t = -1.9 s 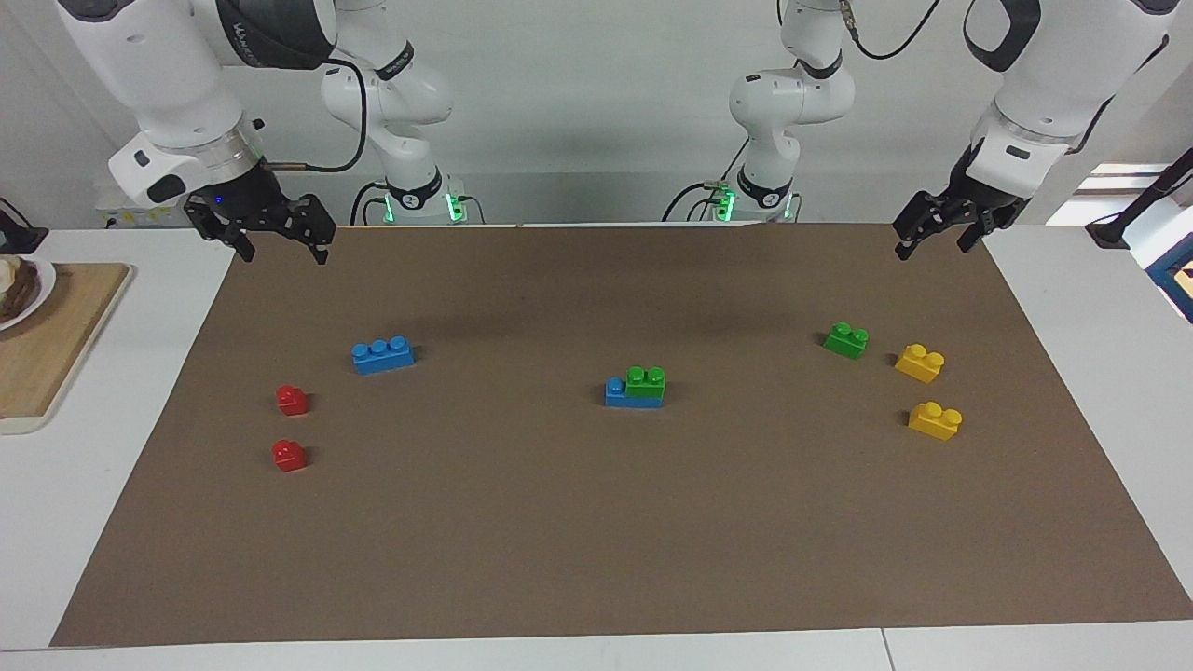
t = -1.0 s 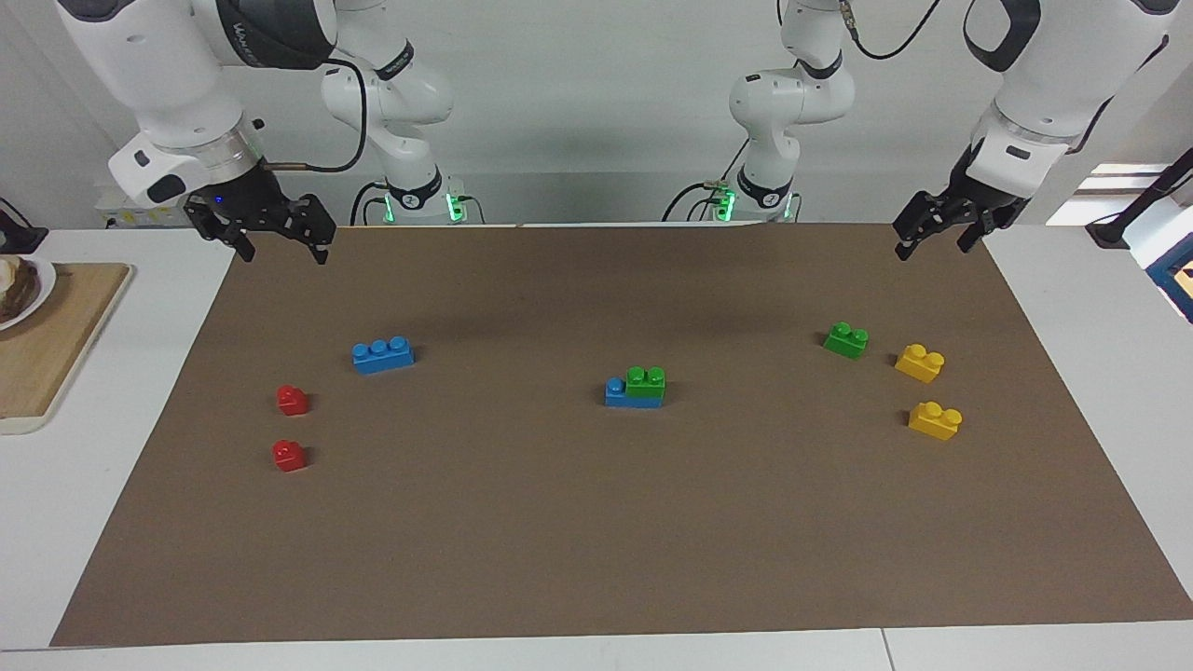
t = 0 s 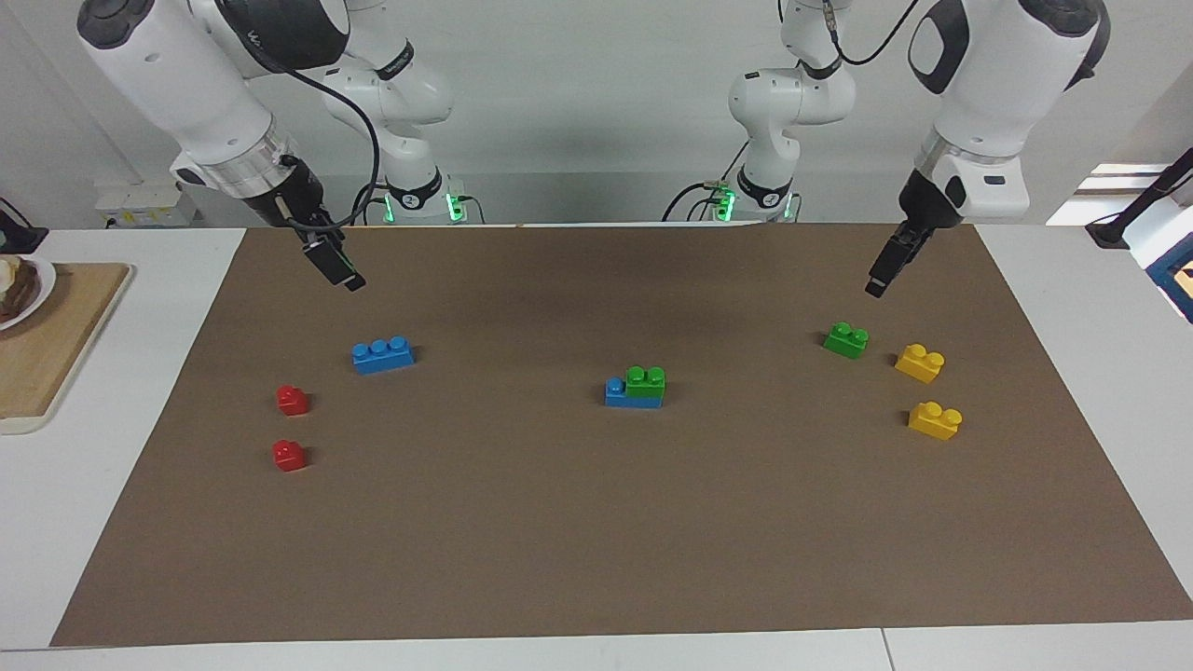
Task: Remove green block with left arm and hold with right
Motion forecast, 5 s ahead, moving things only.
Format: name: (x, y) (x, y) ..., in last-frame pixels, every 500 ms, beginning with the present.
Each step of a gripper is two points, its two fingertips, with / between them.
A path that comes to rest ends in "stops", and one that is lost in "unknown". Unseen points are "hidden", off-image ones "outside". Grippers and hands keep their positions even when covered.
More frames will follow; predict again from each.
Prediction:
robot's left gripper: (868, 296)/(891, 262) (793, 313)/(793, 272) (732, 335)/(724, 293) (692, 367)/(681, 323) (682, 384)/(668, 340) (667, 399)/(654, 355) stops
robot's right gripper: (345, 242)/(360, 285) (398, 260)/(392, 310) (431, 282)/(417, 334) (474, 296)/(459, 346) (518, 312)/(507, 360) (531, 331)/(525, 377) (554, 341)/(551, 385) (575, 354)/(573, 397) (593, 358)/(593, 400) (603, 363)/(604, 403) (613, 367)/(614, 406)

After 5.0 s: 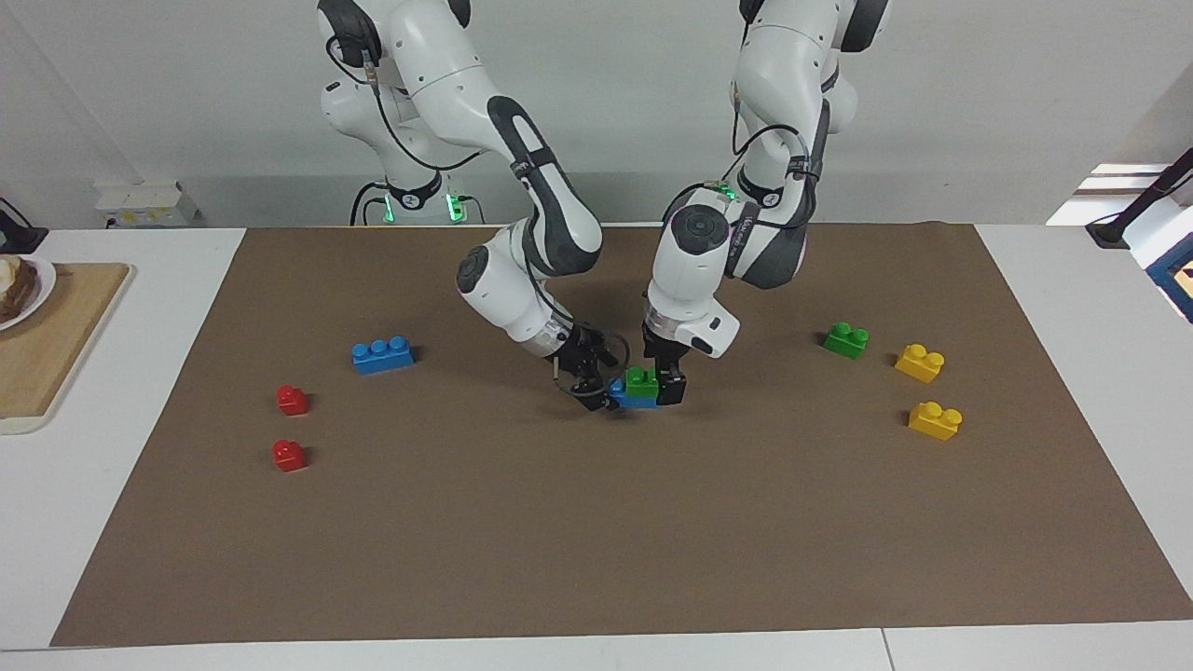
green block: (645, 382) (645, 382) (645, 382) (646, 383) (647, 384) (657, 375) (732, 359) (813, 361) (842, 381) (848, 396) (852, 402)
long blue block: (634, 395) (634, 395) (634, 395) (638, 398) (639, 399) (641, 399) (629, 406) (531, 414) (415, 407) (379, 407) (388, 413)
robot's left gripper: (663, 403)/(650, 360) (663, 403)/(650, 360) (663, 403)/(650, 360) (663, 404)/(650, 362) (660, 398)/(654, 380) (673, 381)/(668, 364) (749, 355)/(746, 338) (837, 372)/(837, 355) (856, 394)/(858, 379) (858, 413)/(862, 399) (872, 415)/(876, 401)
robot's right gripper: (614, 367)/(615, 406) (617, 371)/(617, 410) (620, 388)/(617, 411) (623, 394)/(621, 408) (623, 395)/(621, 409) (625, 396)/(622, 410) (623, 400)/(621, 415) (522, 414)/(520, 431) (380, 402)/(378, 419) (372, 412)/(370, 429) (388, 419)/(387, 436)

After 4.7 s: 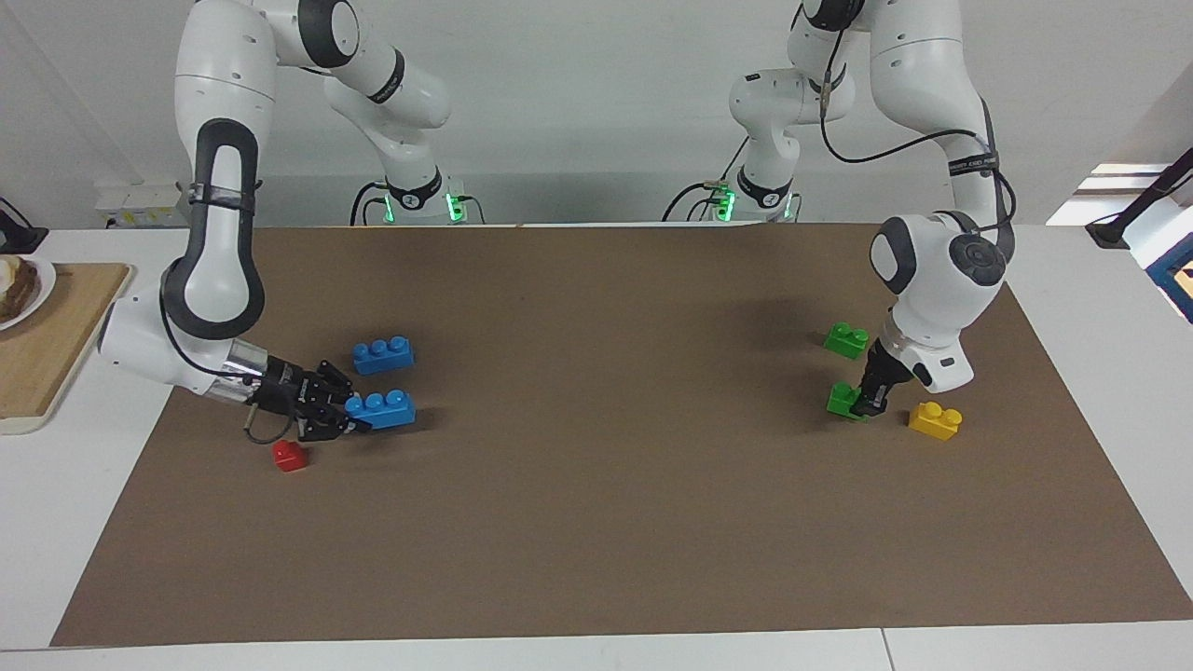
long blue block: (380, 410) (394, 415) (408, 419) stops
robot's left gripper: (864, 414)/(868, 399) (873, 420)/(878, 406) (864, 425)/(879, 393) (884, 388)/(902, 353) (902, 311)/(946, 292) (899, 273)/(953, 263) (899, 260)/(958, 256) stops
robot's right gripper: (380, 417)/(378, 434) (393, 420)/(392, 436) (399, 418)/(398, 436) (395, 406)/(393, 445) (375, 393)/(376, 435) (338, 369)/(361, 398) (278, 296)/(329, 309) (264, 232)/(330, 232) (269, 239)/(334, 239) (268, 243)/(333, 243) (253, 245)/(320, 248)

